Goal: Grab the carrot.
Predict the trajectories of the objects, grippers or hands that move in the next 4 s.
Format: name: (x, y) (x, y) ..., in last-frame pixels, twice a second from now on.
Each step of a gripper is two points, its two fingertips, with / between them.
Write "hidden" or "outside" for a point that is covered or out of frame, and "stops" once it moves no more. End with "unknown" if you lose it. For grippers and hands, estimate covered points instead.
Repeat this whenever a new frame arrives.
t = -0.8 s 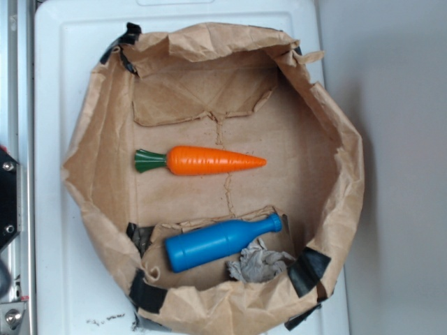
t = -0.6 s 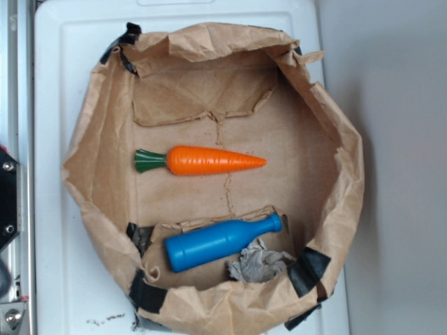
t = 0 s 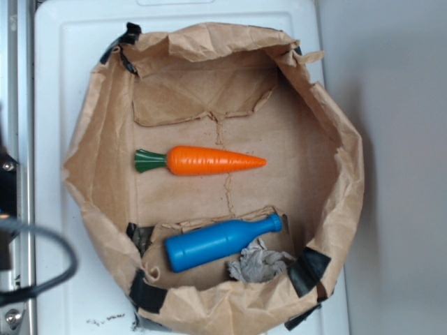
orange toy carrot: (197, 161) (197, 161) (197, 161) (197, 161) (197, 161) (197, 148) (198, 135) (199, 136) (180, 126)
black robot gripper: outside (86, 183)/(86, 105) (152, 183)/(152, 105) (186, 181)/(186, 106) (199, 178)/(199, 108) (222, 158)/(221, 108) (246, 138)/(243, 108) (249, 137)/(246, 118) (234, 127)/(232, 109)

